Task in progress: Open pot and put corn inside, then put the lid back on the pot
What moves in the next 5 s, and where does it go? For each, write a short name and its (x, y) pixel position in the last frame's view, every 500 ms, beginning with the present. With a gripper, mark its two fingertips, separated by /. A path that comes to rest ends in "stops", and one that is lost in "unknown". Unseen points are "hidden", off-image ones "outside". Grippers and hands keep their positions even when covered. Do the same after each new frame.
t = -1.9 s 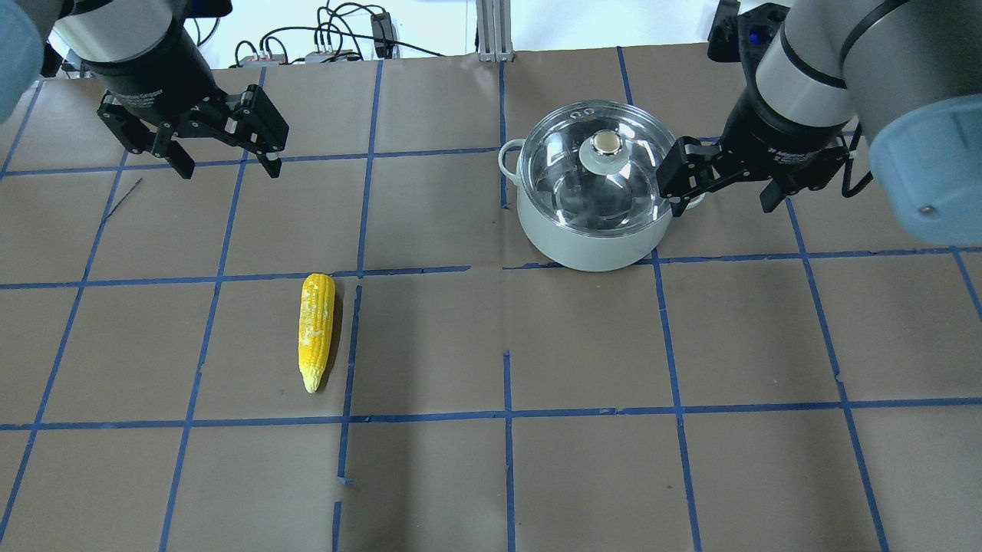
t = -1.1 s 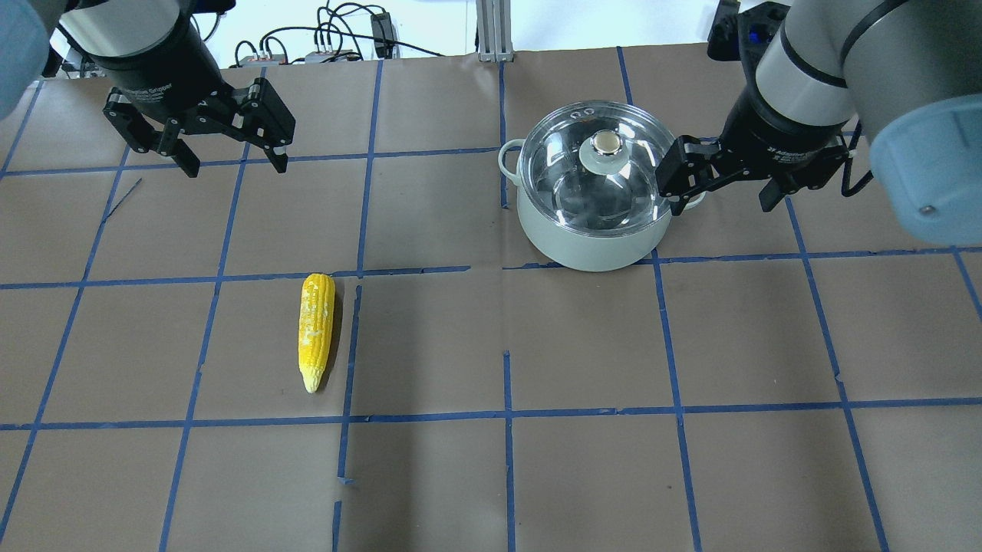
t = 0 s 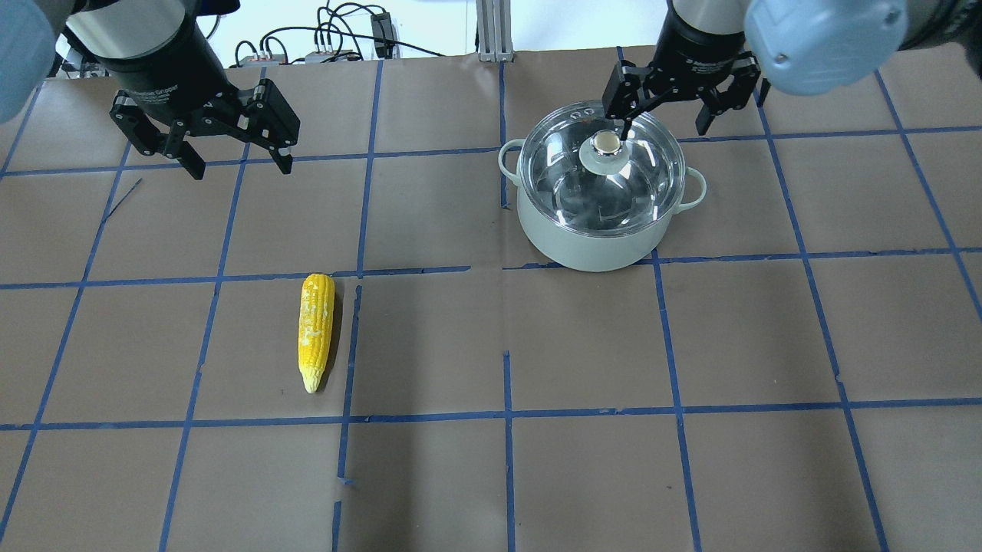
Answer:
glass pot lid: (600, 167) (600, 167) (600, 167) (600, 167) (600, 167) (615, 167) (660, 174) (679, 196) (698, 219) (705, 227) (706, 228)
robot's left gripper: (205, 172)/(286, 167) (206, 172)/(286, 168) (207, 173)/(287, 168) (207, 174)/(287, 169) (208, 175)/(287, 170) (207, 173)/(287, 169) (237, 212)/(306, 211) (269, 260)/(328, 261) (276, 301)/(330, 301) (293, 312)/(339, 312) (311, 302)/(330, 301)
robot's right gripper: (621, 139)/(692, 136) (578, 136)/(641, 130) (574, 150)/(629, 145) (576, 155)/(626, 150) (585, 156)/(617, 153) (596, 146)/(630, 142) (646, 155)/(687, 151) (676, 204)/(720, 199) (684, 209)/(728, 205) stops

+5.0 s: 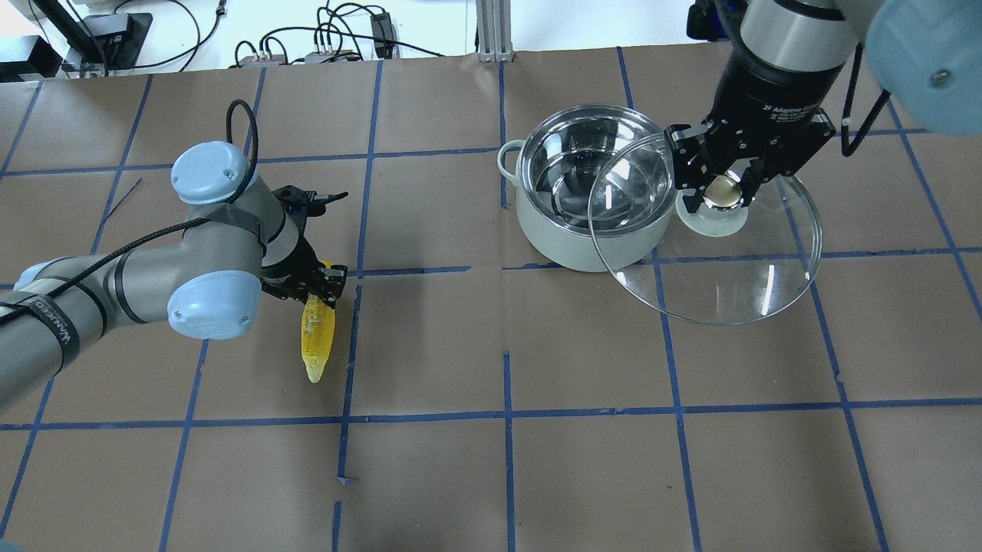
glass pot lid: (706, 228) (706, 228) (708, 228) (732, 228) (766, 230) (773, 233) (776, 238) (760, 231) (704, 194) (648, 157) (610, 142)
yellow corn cob: (318, 324) (361, 290) (434, 237) (495, 200) (535, 179) (562, 167) (573, 177) (583, 184) (586, 185) stops
robot's left gripper: (311, 301)/(330, 301) (352, 258)/(369, 257) (420, 209)/(437, 207) (482, 169)/(499, 166) (524, 148)/(541, 146) (549, 138)/(564, 136) (556, 148)/(581, 145) (511, 149)/(570, 144) (387, 152)/(452, 150) (277, 192)/(353, 191) (226, 210)/(306, 206)
robot's right gripper: (686, 209)/(730, 205) (686, 210)/(730, 205) (687, 211)/(732, 206) (714, 209)/(759, 206) (746, 210)/(792, 207) (750, 215)/(797, 212) (752, 221)/(799, 218) (754, 223)/(801, 220) (742, 206)/(789, 203) (649, 145)/(689, 139) (586, 124)/(620, 117)

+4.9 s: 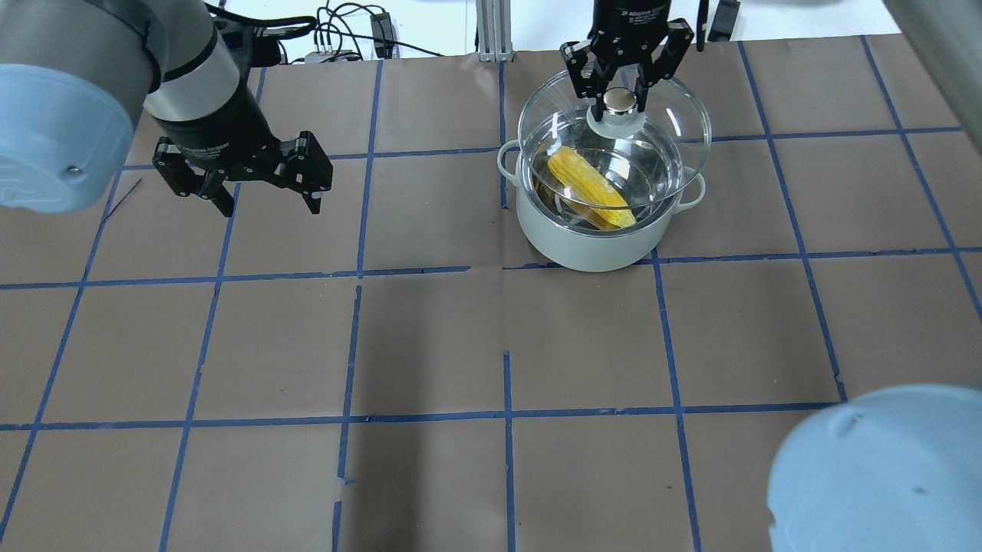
glass pot lid: (614, 138) (602, 153) (604, 161) (605, 165) stops
robot's left gripper: (231, 210)/(311, 206) (224, 210)/(304, 205) (218, 209)/(299, 204) (211, 204)/(293, 199) (205, 208)/(287, 204) (207, 210)/(289, 206) (207, 206)/(289, 202) stops
robot's right gripper: (591, 121)/(627, 114) (586, 139)/(619, 132) (588, 155)/(620, 149) (587, 152)/(619, 145) (587, 150)/(619, 144) (586, 149)/(617, 143) (581, 148)/(620, 140) (579, 138)/(640, 127) (621, 142)/(694, 129) (663, 193)/(745, 182) (670, 200)/(753, 188)

